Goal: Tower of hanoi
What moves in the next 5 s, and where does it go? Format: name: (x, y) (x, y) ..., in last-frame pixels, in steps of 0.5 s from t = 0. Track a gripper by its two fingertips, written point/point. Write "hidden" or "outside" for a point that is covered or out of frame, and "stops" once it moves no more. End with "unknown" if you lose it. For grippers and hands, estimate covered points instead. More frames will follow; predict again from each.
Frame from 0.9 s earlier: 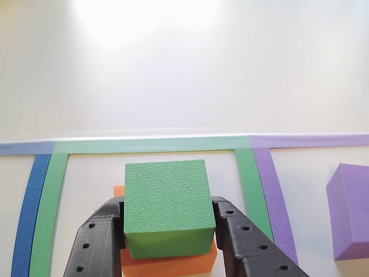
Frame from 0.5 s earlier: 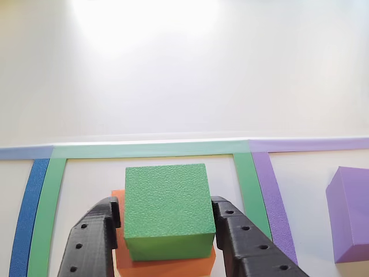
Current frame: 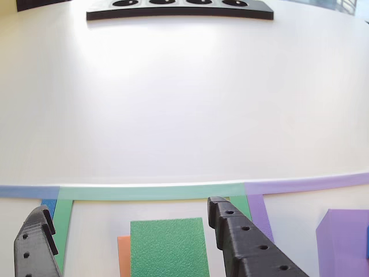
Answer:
green cube: (170, 259) (159, 247) (111, 192) (63, 137) hidden hidden hidden hidden hidden hidden hidden
blue cube: (368, 256) (320, 233) (246, 160) (172, 87) (144, 127) (116, 166) (130, 186) (119, 209) (121, 222) (150, 228) (171, 235)
black robot gripper: (44, 207)/(213, 199) (147, 200)/(213, 199) (160, 200)/(213, 199) (172, 201)/(213, 199) (94, 213)/(213, 199) (16, 226)/(213, 199) (0, 228)/(213, 199) (0, 227)/(213, 199) (3, 219)/(213, 199) (42, 207)/(213, 199) (62, 204)/(213, 199)

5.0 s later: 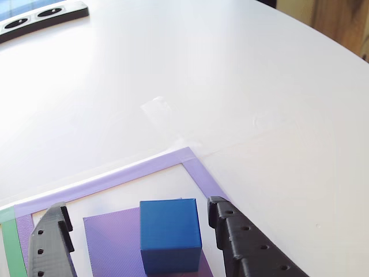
green cube: hidden hidden hidden hidden hidden (116, 199) (167, 129) (160, 173) (154, 209) (151, 219) (152, 225)
blue cube: (171, 235) (168, 218) (179, 217) (181, 212) stops
black robot gripper: (62, 204)/(213, 199) (84, 201)/(213, 199) (144, 200)/(213, 199) stops

